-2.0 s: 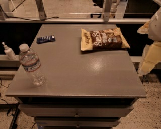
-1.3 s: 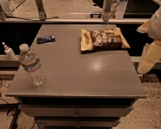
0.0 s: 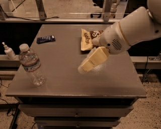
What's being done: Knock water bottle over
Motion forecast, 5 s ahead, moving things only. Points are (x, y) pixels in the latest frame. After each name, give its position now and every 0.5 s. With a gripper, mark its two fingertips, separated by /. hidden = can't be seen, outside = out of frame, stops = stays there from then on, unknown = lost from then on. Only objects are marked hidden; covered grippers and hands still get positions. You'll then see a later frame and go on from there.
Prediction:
clear plastic water bottle: (32, 65) (32, 65) (32, 65) (32, 65) (32, 65) (32, 65) (32, 65) (33, 64) (39, 55) (45, 43) (46, 28)
robot gripper with yellow fingers: (80, 71)/(93, 41) (67, 74)/(82, 43) (63, 76)/(78, 45) (57, 79)/(71, 47) (42, 82)/(55, 48) (29, 83)/(41, 49) (19, 81)/(31, 51) (22, 73)/(29, 58) (29, 64)/(34, 51) (35, 52)/(40, 40) (38, 41)/(43, 28)

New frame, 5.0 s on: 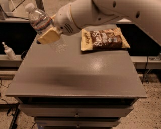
clear plastic water bottle: (46, 28) (54, 34) (61, 41) (61, 48) (58, 54) (55, 59) (55, 60) (56, 64) (57, 67) (58, 66) (59, 65)
robot gripper with yellow fingers: (38, 41)/(43, 28) (49, 46)/(51, 34) (58, 51)/(59, 40) (58, 58)/(60, 47) (56, 63)/(58, 52) (52, 68)/(55, 57) (51, 69)/(54, 58) (49, 77)/(55, 55) (48, 84)/(56, 52) (50, 83)/(59, 50) (53, 81)/(62, 47)

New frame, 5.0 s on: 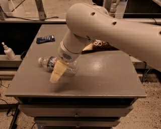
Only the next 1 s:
robot gripper with yellow fingers: (53, 81)/(62, 47) (61, 78)/(74, 43) (73, 74)/(88, 38)

